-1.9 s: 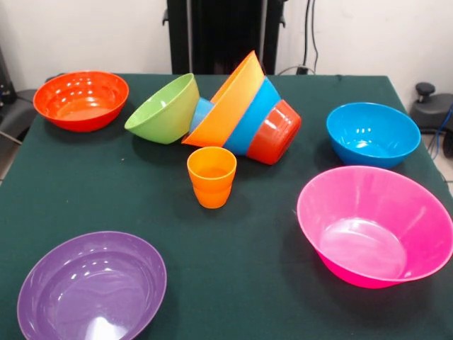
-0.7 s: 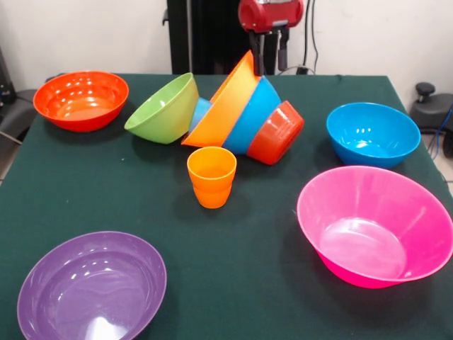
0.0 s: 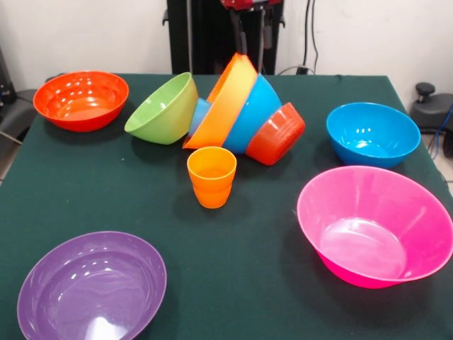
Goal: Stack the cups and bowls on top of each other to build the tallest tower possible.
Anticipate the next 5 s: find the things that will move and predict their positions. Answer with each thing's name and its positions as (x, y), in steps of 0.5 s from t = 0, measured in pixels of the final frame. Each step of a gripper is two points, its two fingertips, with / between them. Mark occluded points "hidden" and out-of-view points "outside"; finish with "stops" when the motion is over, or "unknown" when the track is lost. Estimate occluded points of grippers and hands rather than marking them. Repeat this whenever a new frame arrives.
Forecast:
large orange bowl: (226, 105) (229, 103) (229, 103) (229, 103) (229, 103) (229, 103) (222, 108) (210, 115) stops
green bowl: (165, 112) (165, 113) (165, 113) (165, 113) (165, 113) (165, 113) (156, 110) (143, 109) stops
light blue cup: (210, 120) (211, 120) (211, 120) (211, 120) (211, 120) (211, 120) (201, 121) (185, 123) stops
gripper: (270, 47)/(251, 51) (304, 27)/(286, 30) (317, 17)/(300, 19) (297, 19)/(278, 23) (272, 19)/(253, 24) (269, 33)/(253, 39) (253, 55)/(237, 62) (235, 69)/(218, 77) (196, 63)/(178, 70) (195, 62)/(176, 69) (202, 64)/(184, 71)

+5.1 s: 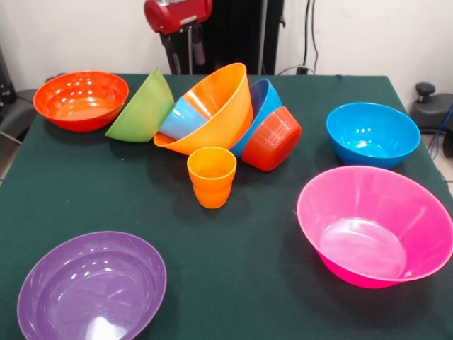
green bowl: (143, 109) (143, 109) (143, 109) (143, 108) (144, 105) (147, 99) stops
light blue cup: (185, 123) (185, 123) (185, 123) (185, 122) (187, 119) (190, 113) (190, 118) stops
blue bowl: (254, 118) (254, 118) (254, 118) (256, 118) (257, 115) (259, 111) (262, 113) stops
small red bowl: (272, 139) (272, 139) (272, 139) (271, 140) (273, 143) (277, 153) (283, 174) (285, 182) stops
gripper: (202, 64)/(185, 72) (222, 71)/(207, 80) (236, 76)/(224, 84) (242, 78)/(229, 85) (244, 81)/(231, 89) (245, 84)/(232, 93) (239, 82)/(224, 90) (260, 50)/(245, 57) (286, 29)/(271, 36) (274, 35)/(259, 41) (247, 41)/(230, 46)

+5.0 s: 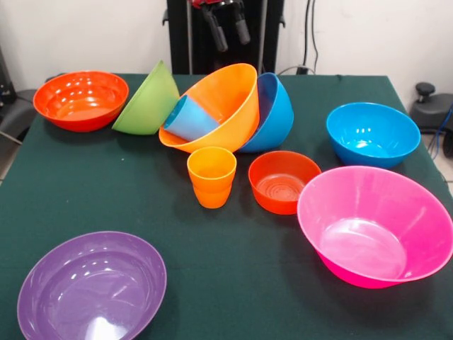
gripper: (252, 40)/(235, 46) (238, 46)/(220, 51) (246, 55)/(229, 62) (248, 66)/(231, 73) (249, 69)/(232, 78) (239, 64)/(222, 72) (233, 59)/(216, 66) (248, 58)/(233, 66) (251, 57)/(237, 65) (251, 58)/(237, 65) (262, 60)/(248, 67)

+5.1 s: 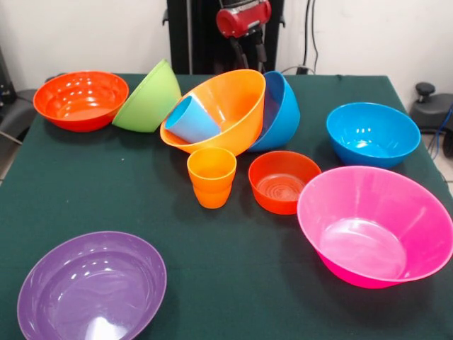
gripper: (264, 61)/(251, 69) (254, 69)/(240, 77) (244, 72)/(230, 79) (235, 71)/(221, 77) (224, 67)/(210, 71) (221, 61)/(207, 64) (235, 59)/(223, 61) (260, 59)/(253, 63) (261, 59)/(256, 63) (259, 58)/(253, 62) (252, 59)/(245, 62)

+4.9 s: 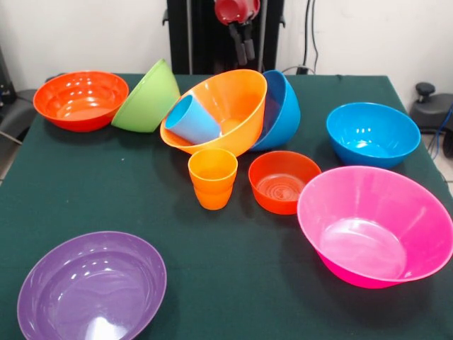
gripper: (252, 58)/(246, 62) (242, 66)/(235, 70) (242, 72)/(235, 77) (243, 73)/(236, 78) (240, 73)/(233, 79) (242, 73)/(234, 78) (244, 73)/(236, 76) (242, 74)/(233, 77) (238, 76)/(230, 79) (239, 82)/(231, 86) (241, 84)/(235, 88)

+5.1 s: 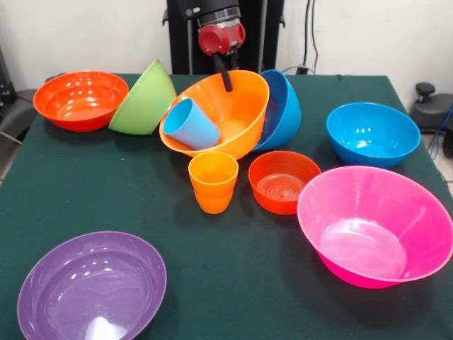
large orange bowl: (218, 118) (221, 116) (211, 115) (207, 104) (209, 90) (220, 75) (240, 64) (276, 53) (274, 58) (264, 66) (262, 66)
light blue cup: (190, 125) (193, 125) (186, 124) (178, 110) (177, 89) (190, 70) (209, 57) (244, 43) (246, 47) (235, 58) (234, 62)
blue bowl: (271, 110) (278, 109) (280, 103) (298, 108) stops
gripper: (241, 84)/(235, 88) (238, 85)/(238, 85) (237, 83)/(237, 83) (235, 71)/(235, 71) (238, 58)/(238, 58) (250, 46)/(250, 46) (271, 35)/(271, 35) (299, 27)/(299, 27) (300, 32)/(300, 32) (288, 42)/(288, 42) (288, 42)/(288, 42)

